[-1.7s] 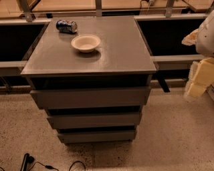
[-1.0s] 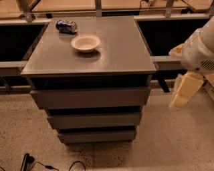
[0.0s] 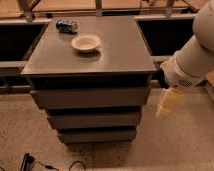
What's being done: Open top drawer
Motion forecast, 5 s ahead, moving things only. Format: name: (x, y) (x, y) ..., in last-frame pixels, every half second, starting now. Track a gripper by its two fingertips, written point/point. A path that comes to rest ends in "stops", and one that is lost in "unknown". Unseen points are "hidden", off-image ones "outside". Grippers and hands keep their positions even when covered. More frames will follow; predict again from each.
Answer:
robot gripper with yellow fingers: (161, 66)/(159, 117) (156, 68)/(151, 116) (154, 69)/(148, 116) (146, 77)/(147, 121) (140, 84)/(149, 125) (132, 88)/(144, 126) (126, 87)/(139, 124) (123, 84)/(135, 120) (121, 81)/(133, 117) (122, 83)/(133, 116) (123, 85)/(132, 116)

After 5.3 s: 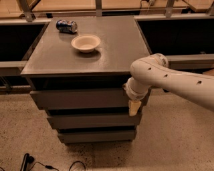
gray top drawer: (91, 95) (91, 100) (91, 105) (91, 109) (91, 114) stops
robot gripper with yellow fingers: (123, 87)/(132, 116) (126, 94)/(137, 124) (130, 102)/(143, 133) (132, 110)/(147, 143) (134, 119)/(150, 152) (128, 117)/(146, 152) (118, 107)/(135, 143) (112, 99)/(127, 130) (115, 99)/(124, 119) (117, 99)/(121, 109) (121, 106)/(124, 111)

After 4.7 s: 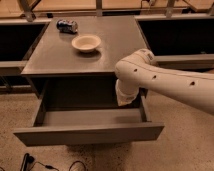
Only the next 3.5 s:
gray top drawer: (91, 115) (91, 115) (91, 115) (91, 116) (91, 119) stops
robot gripper with yellow fingers: (118, 100)/(120, 105) (123, 109)/(125, 114) (128, 118)/(130, 122) (130, 122)/(132, 125) (131, 126)/(133, 130) (130, 125)/(132, 129) (127, 114)/(128, 118) (127, 109)/(128, 113)

